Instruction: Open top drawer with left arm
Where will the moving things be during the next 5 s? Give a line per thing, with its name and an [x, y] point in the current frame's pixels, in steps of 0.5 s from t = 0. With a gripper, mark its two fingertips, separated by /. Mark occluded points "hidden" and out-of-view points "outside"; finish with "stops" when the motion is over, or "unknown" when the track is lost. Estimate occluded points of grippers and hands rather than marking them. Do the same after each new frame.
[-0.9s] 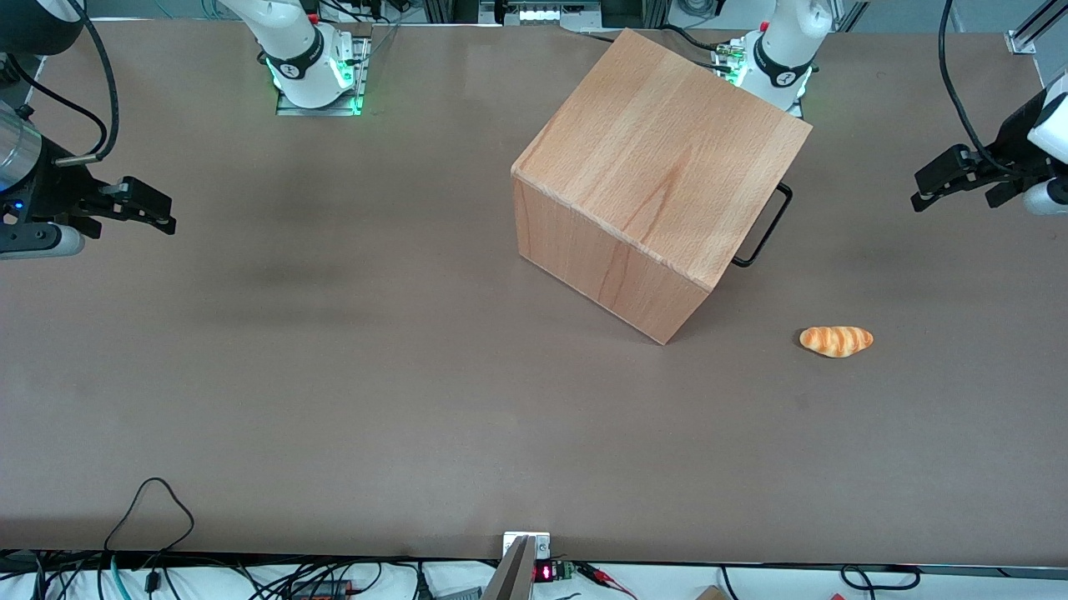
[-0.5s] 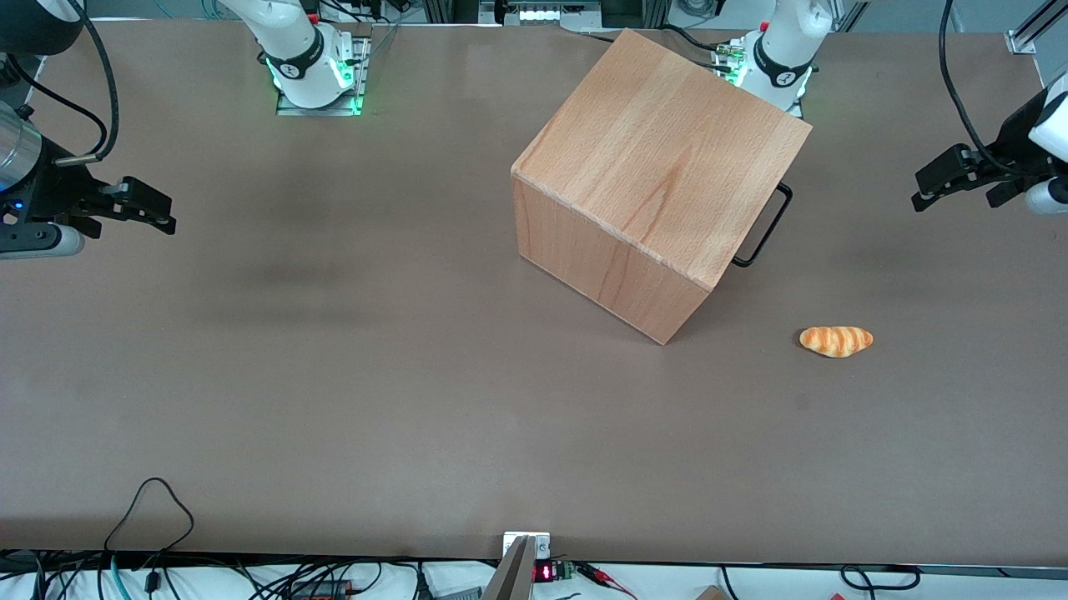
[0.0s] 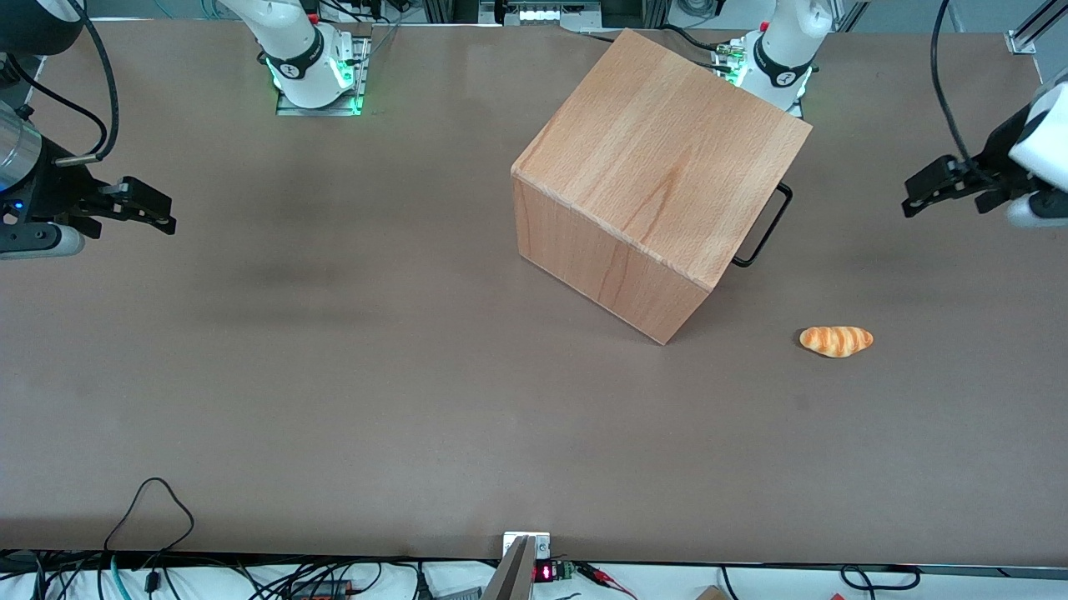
wooden top drawer with black handle: [679, 195] [679, 195] [679, 195] [679, 195] [679, 195] [712, 214] [775, 249] [808, 267] stops
right gripper: [904, 212]/[908, 185] [849, 233]/[850, 209] [790, 228]/[793, 209] [765, 225]/[769, 207] [756, 230]/[762, 213] [788, 254]/[794, 238] [854, 285]/[860, 267] [901, 306]/[906, 284] [943, 265]/[949, 236] [944, 208]/[950, 178] [936, 194]/[942, 164]

